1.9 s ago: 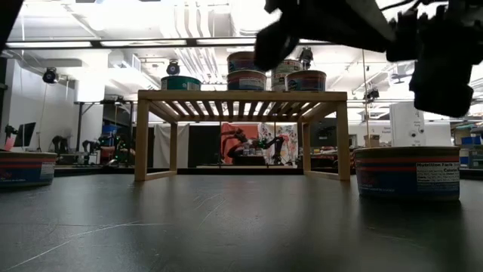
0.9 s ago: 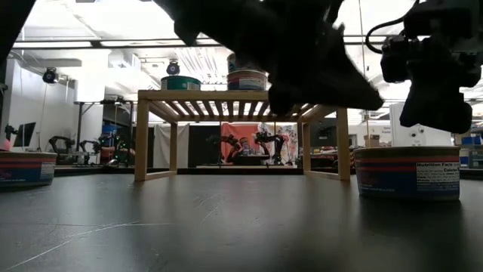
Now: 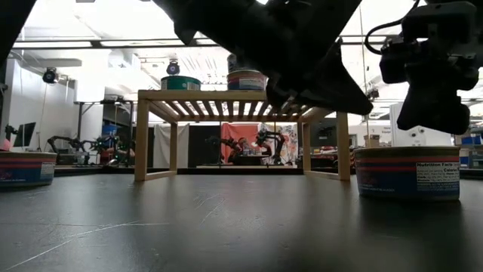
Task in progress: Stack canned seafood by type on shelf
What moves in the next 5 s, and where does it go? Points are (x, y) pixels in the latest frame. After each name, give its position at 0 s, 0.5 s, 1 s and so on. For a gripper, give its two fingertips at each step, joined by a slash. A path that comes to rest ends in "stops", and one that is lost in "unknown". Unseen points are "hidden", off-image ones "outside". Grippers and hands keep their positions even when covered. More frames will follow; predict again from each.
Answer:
blue and pink salmon can: (408, 174) (408, 174) (408, 174) (408, 174) (413, 174) (407, 174) (406, 174) (408, 174) (408, 170) (406, 153) (406, 151)
left gripper: (372, 107)/(368, 113) (377, 118)/(373, 125) (388, 141)/(383, 145) (384, 145)/(380, 150) (389, 144)/(384, 150) (378, 122)/(374, 128) (370, 130)/(365, 136) (370, 141)/(366, 147) (368, 143)/(363, 150) (362, 154)/(357, 160) (366, 154)/(362, 161)
right gripper: (399, 125)/(408, 128) (412, 127)/(433, 132) (412, 127)/(426, 145) (423, 131)/(436, 153) (423, 145)/(430, 168) (423, 144)/(430, 169) (419, 139)/(432, 168) (416, 134)/(433, 167) (413, 124)/(431, 165) (403, 104)/(425, 161) (399, 105)/(424, 160)

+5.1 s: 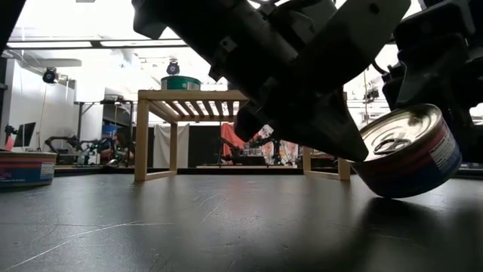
blue and pink salmon can: (406, 151) (408, 156) (405, 160) (407, 140) (408, 119) (348, 26) (312, 7) (306, 48) (305, 52) (305, 57) (305, 60)
left gripper: (368, 153)/(363, 161) (371, 147)/(367, 155) (373, 144)/(368, 151) (354, 126)/(348, 133) (334, 108)/(327, 116) (294, 17)/(289, 24) outside outside outside outside outside
right gripper: (398, 106)/(424, 160) (396, 108)/(423, 162) (385, 122)/(411, 171) (389, 108)/(409, 158) (394, 94)/(408, 145) (334, 4)/(352, 47) (308, 0)/(315, 25) (313, 36)/(314, 58) (310, 39)/(316, 64) (308, 43)/(318, 70) (306, 46)/(321, 74)

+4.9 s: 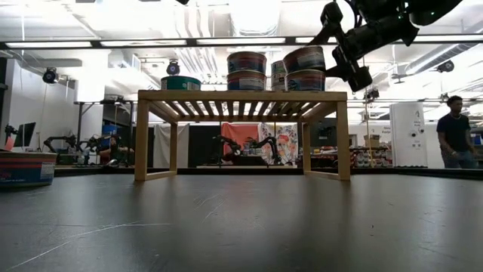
blue and pink salmon can: (15, 170) (15, 170) (15, 170) (15, 170) (15, 170) (15, 170) (15, 170) (15, 170) (15, 170) (15, 170) (26, 170)
left gripper: outside outside outside outside outside outside outside (98, 45)/(94, 45) (63, 74)/(57, 74) (32, 129)/(26, 129) (35, 153)/(29, 153)
right gripper: (306, 46)/(320, 74) (306, 46)/(323, 73) (306, 45)/(325, 73) (308, 45)/(328, 72) (311, 45)/(330, 72) (316, 41)/(334, 67) (326, 34)/(345, 59) (352, 14)/(364, 39) (358, 12)/(367, 33) (350, 20)/(359, 39) (345, 27)/(354, 44)

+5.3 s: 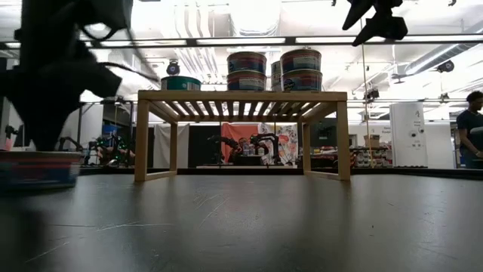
blue and pink salmon can: (37, 171) (118, 172) (182, 173) (190, 174) (190, 174) (190, 174) (190, 174) (190, 174) (194, 174) (202, 174) (207, 173)
left gripper: (49, 153)/(42, 153) (138, 150)/(131, 150) (215, 132)/(208, 134) (244, 96)/(238, 100) outside (177, 51)/(173, 57) (170, 75)/(167, 84) (167, 88)/(161, 99) (167, 92)/(155, 108) (175, 92)/(151, 124) (191, 97)/(154, 144)
right gripper: (343, 29)/(352, 45) (344, 28)/(353, 44) (350, 22)/(359, 40) (360, 13)/(366, 28) (345, 17)/(348, 22) (306, 19)/(309, 39) (258, 76)/(260, 84) (228, 109)/(232, 116) (218, 131)/(224, 139) (226, 143)/(233, 148) (230, 144)/(237, 149)

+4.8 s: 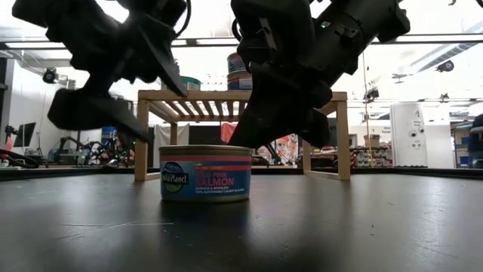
blue and pink salmon can: (205, 174) (211, 172) (215, 170) (219, 167) (243, 154) (248, 150) (248, 150) (248, 150) (248, 151) (244, 123) (238, 87)
left gripper: (186, 96)/(149, 141) (199, 99)/(162, 149) (202, 93)/(165, 145) (205, 87)/(168, 141) (214, 78)/(179, 134) (232, 38)/(200, 96) (269, 82)/(211, 129) (276, 98)/(202, 134) (281, 111)/(215, 144) (269, 84)/(214, 111) (253, 47)/(211, 66)
right gripper: (229, 144)/(235, 149) (233, 144)/(239, 149) (239, 144)/(245, 149) (244, 144)/(251, 149) (273, 183)/(279, 188) (280, 193)/(286, 198) (279, 193)/(285, 198) (278, 193)/(285, 198) (282, 192)/(289, 198) (302, 168)/(309, 173) (328, 138)/(334, 143)

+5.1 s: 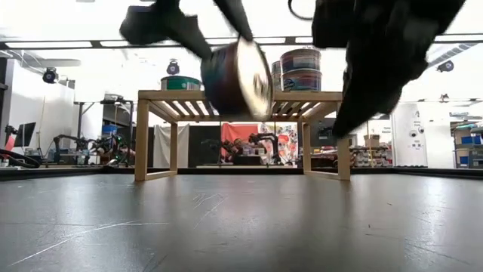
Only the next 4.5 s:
blue and pink salmon can: (237, 80) hidden hidden hidden hidden hidden hidden hidden (283, 18) (290, 19)
right gripper: (333, 132)/(339, 137) outside outside outside outside outside outside outside (275, 14)/(287, 20) (281, 14)/(294, 21)

